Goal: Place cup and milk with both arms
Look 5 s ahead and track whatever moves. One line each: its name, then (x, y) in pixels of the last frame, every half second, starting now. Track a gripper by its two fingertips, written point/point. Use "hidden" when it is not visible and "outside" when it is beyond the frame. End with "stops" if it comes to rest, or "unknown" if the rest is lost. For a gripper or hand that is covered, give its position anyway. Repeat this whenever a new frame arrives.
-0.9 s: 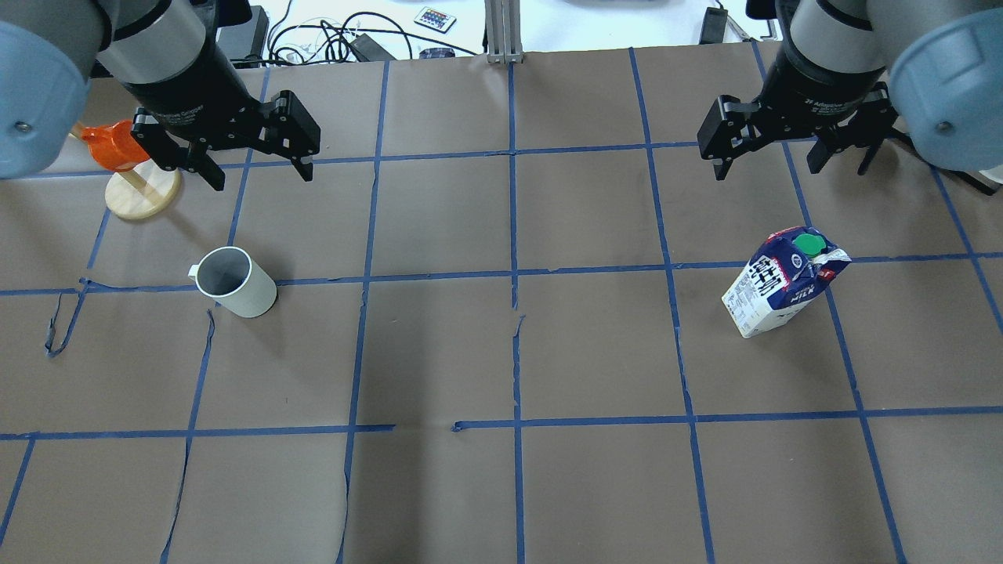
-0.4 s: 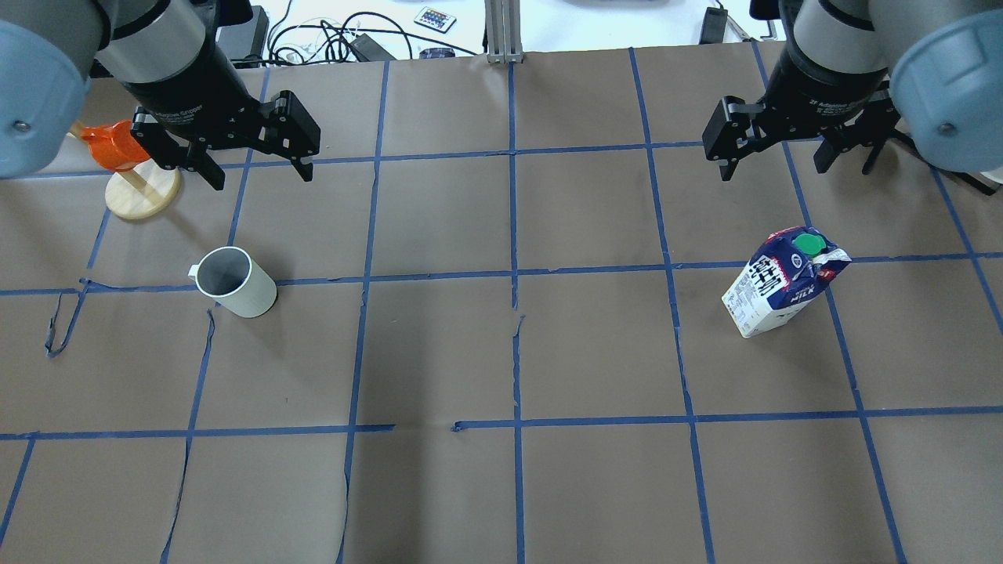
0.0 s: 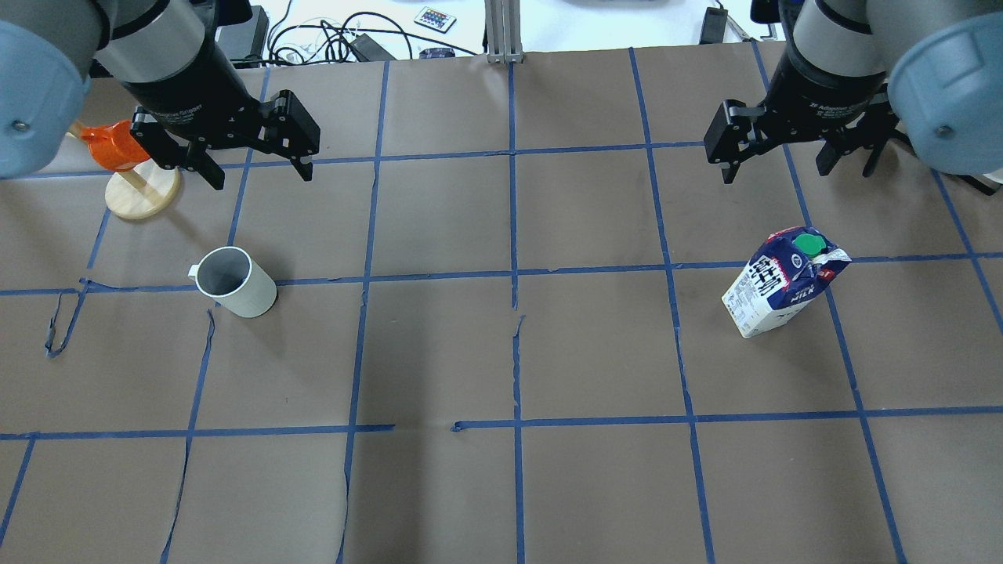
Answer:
robot's left gripper: (225, 183)/(306, 174) (225, 183)/(305, 174) (223, 183)/(304, 174) (222, 183)/(303, 173) (222, 184)/(303, 176) (202, 197)/(277, 190) (200, 233)/(265, 228) (219, 247)/(277, 245) (242, 276)/(282, 275) (252, 284)/(256, 284) (256, 273)/(259, 273)
robot's right gripper: (731, 177)/(818, 170) (734, 177)/(822, 170) (735, 179)/(823, 170) (736, 178)/(823, 170) (737, 180)/(825, 172) (757, 171)/(847, 159) (758, 172)/(846, 157) (776, 185)/(860, 169) (791, 194)/(868, 187) (772, 235)/(842, 231) (773, 253)/(842, 251)

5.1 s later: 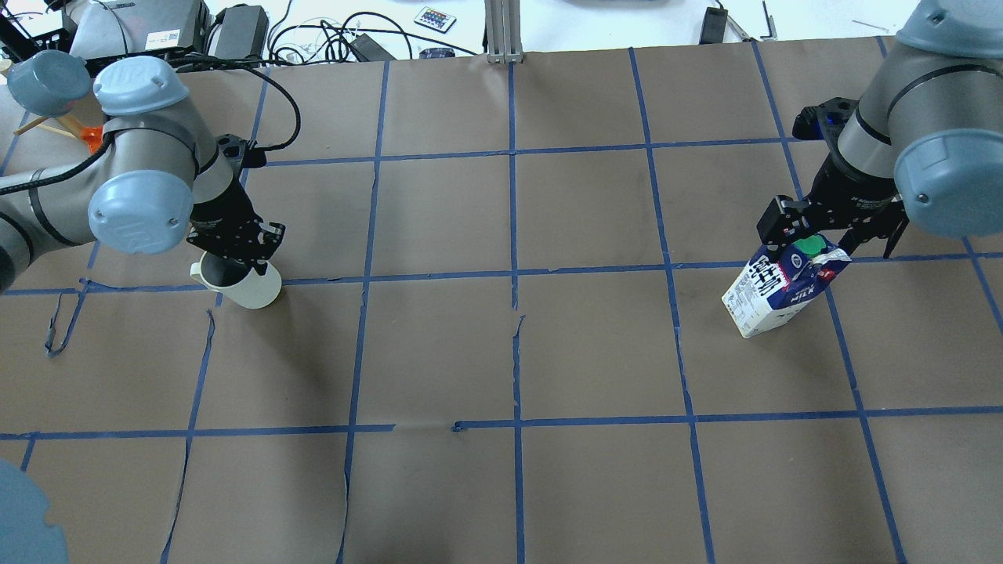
white mug: (240, 276) (339, 278) (444, 293) (501, 309) (515, 312) stops
blue and white milk carton: (782, 282) (779, 285) (779, 273) (778, 251) (767, 236) (729, 238) (680, 249) (633, 261) (599, 272) (582, 279) (576, 281)
robot's left gripper: (261, 271)/(263, 271) (359, 267)/(362, 266) (470, 282)/(473, 282) (530, 300)/(533, 299) (533, 303)/(552, 300) (487, 253)/(549, 244) (373, 205)/(445, 194) (270, 228)/(345, 217) (238, 244)/(312, 236) (231, 232)/(313, 223) (234, 216)/(315, 208)
robot's right gripper: (773, 254)/(842, 252) (783, 264)/(828, 263) (787, 250)/(816, 249) (788, 226)/(818, 226) (777, 209)/(807, 211) (740, 210)/(770, 213) (664, 222)/(693, 226) (612, 237)/(642, 241) (581, 248)/(610, 252) (566, 254)/(594, 257) (554, 240)/(601, 245)

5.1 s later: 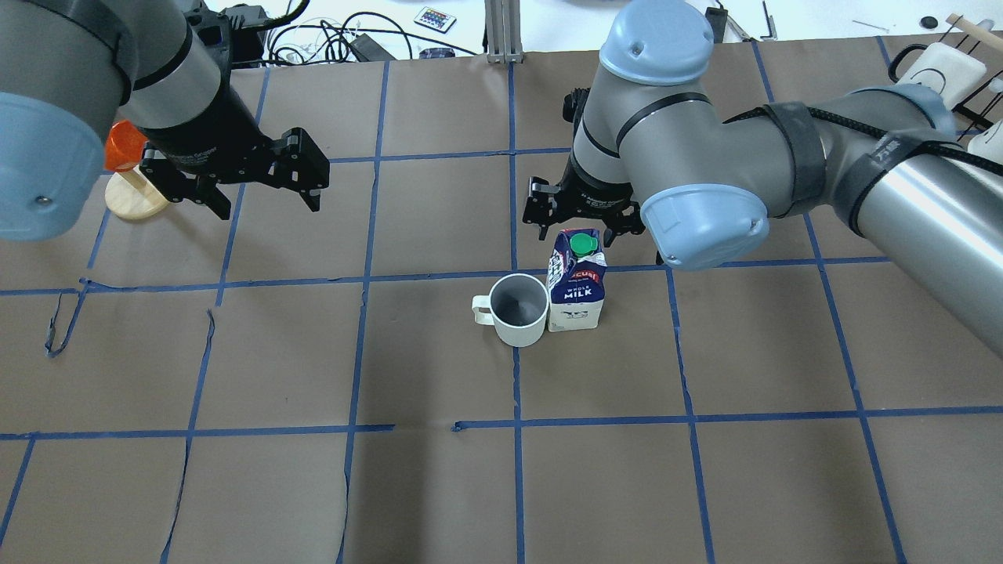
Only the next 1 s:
robot's right gripper: (550, 235)/(604, 241) (558, 209)/(625, 218) (620, 181)/(690, 184)

